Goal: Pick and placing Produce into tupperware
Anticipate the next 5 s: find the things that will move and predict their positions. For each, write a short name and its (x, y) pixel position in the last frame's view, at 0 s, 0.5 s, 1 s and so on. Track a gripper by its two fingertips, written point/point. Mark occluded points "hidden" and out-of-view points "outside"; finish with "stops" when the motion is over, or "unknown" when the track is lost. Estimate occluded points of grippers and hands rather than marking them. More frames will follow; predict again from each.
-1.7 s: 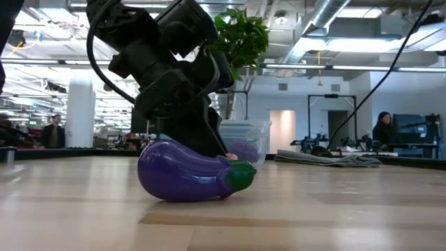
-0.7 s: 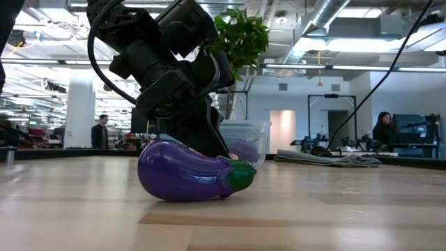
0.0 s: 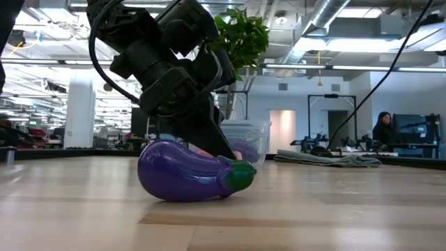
small pink toy fruit: (233, 160) (246, 138) (258, 115) (264, 99) (245, 103) (234, 110) (230, 113) (228, 122) (225, 136) (222, 149) (221, 155)
robot's left gripper: (234, 160)/(232, 159) (275, 114)/(275, 110) (291, 85)/(293, 83) (266, 94)/(267, 93) (242, 103)/(243, 102) (235, 110)/(235, 110) (231, 112)/(232, 112) (232, 112)/(232, 112) (231, 112)/(232, 112) (230, 113)/(232, 112) (211, 97)/(209, 93)

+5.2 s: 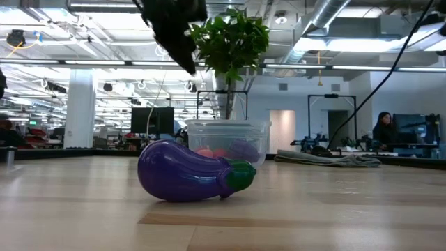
robot's left gripper: (194, 74)/(190, 68) (146, 33)/(138, 23) (106, 5)/outside (41, 41)/(18, 22) outside outside outside outside outside outside outside
robot's right gripper: (444, 8)/outside (399, 24)/(408, 41) (392, 28)/(400, 44) (390, 25)/(399, 41) (392, 16)/(398, 34) (396, 17)/(402, 37) (399, 20)/(406, 39) (399, 20)/(406, 39) (400, 19)/(405, 39) (407, 15)/(411, 36) (407, 14)/(411, 36)

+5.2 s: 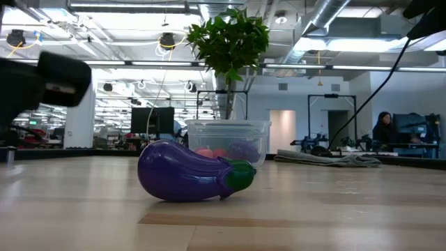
red toy fruit: hidden hidden hidden hidden hidden (156, 91) (188, 73) (207, 56) (211, 55) (212, 59) (215, 72)
robot's left gripper: outside outside outside outside (58, 151)/(18, 150) (152, 109)/(136, 107) (201, 80)/(195, 78) (215, 58)/(214, 56) (218, 59)/(219, 57) (217, 64)/(218, 62) (219, 75)/(220, 73)
robot's right gripper: (408, 14)/(411, 36) (412, 11)/(415, 34) (412, 11)/(414, 34) (412, 11)/(414, 34) (414, 10)/(415, 33) outside/(433, 26) outside outside outside/(438, 25) (423, 11)/(421, 32) (410, 12)/(411, 32)

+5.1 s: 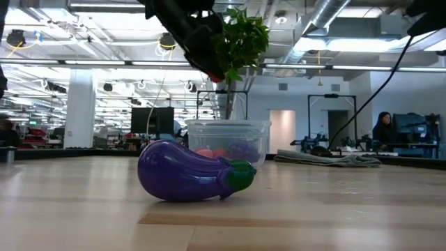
red toy fruit: (216, 75) (222, 102) (224, 113) (226, 123) (226, 123) (224, 146) stops
robot's left gripper: (221, 79)/(222, 78) (227, 105)/(228, 104) (230, 114)/(232, 113) (233, 126)/(234, 125) (232, 126)/(234, 125) (230, 126)/(232, 124) (202, 108)/(201, 102) (169, 98)/(166, 90) (142, 83)/(142, 71) (130, 58)/(129, 42) (119, 45)/(113, 24)
robot's right gripper: (410, 12)/(412, 32) (410, 11)/(412, 32) (409, 12)/(410, 33) (409, 11)/(411, 32) (409, 11)/(411, 33) (409, 11)/(411, 33) (405, 14)/(408, 34) (387, 25)/(394, 40) (376, 31)/(385, 44) (358, 41)/(371, 51) (330, 40)/(341, 50)

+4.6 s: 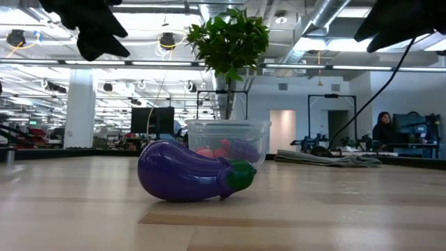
purple toy eggplant: (194, 172) (194, 172) (194, 172) (194, 172) (194, 172) (194, 172) (194, 172) (194, 172) (197, 172) (207, 174) (209, 175)
robot's left gripper: (129, 55)/(126, 38) (115, 42)/(109, 19) (116, 54)/(102, 28) (154, 71)/(137, 39) (180, 118)/(166, 96) (177, 107)/(162, 80) (163, 123)/(143, 101) (162, 152)/(147, 144) (171, 164)/(157, 156) (185, 163)/(173, 154) (194, 162)/(184, 153)
robot's right gripper: (356, 39)/(368, 50) (323, 41)/(334, 52) (285, 34)/(293, 48) (303, 58)/(301, 68) (355, 96)/(344, 102) (386, 106)/(373, 116) (381, 74)/(369, 88) (378, 42)/(366, 62) (379, 45)/(366, 63) (381, 50)/(368, 67) (381, 53)/(368, 68)

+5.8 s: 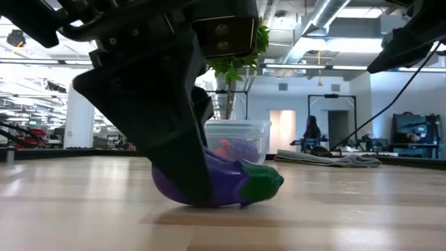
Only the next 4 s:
purple toy eggplant: (213, 177) (217, 164) (208, 155) (194, 159) (208, 149) (224, 81) (228, 61) (230, 84) (238, 113)
robot's left gripper: (208, 196)/(201, 197) (209, 186)/(206, 186) (198, 169)/(192, 171) (190, 169)/(186, 173) (201, 156)/(199, 159) (234, 76)/(238, 74) (226, 67)/(230, 66) (224, 85)/(228, 84) (234, 118)/(239, 118)
robot's right gripper: (383, 55)/(369, 70) (384, 56)/(370, 71) (384, 57)/(371, 71) (387, 56)/(372, 72) (387, 57)/(373, 72) (385, 61)/(372, 75) (379, 62)/(368, 76) (374, 61)/(366, 75) (373, 61)/(366, 76)

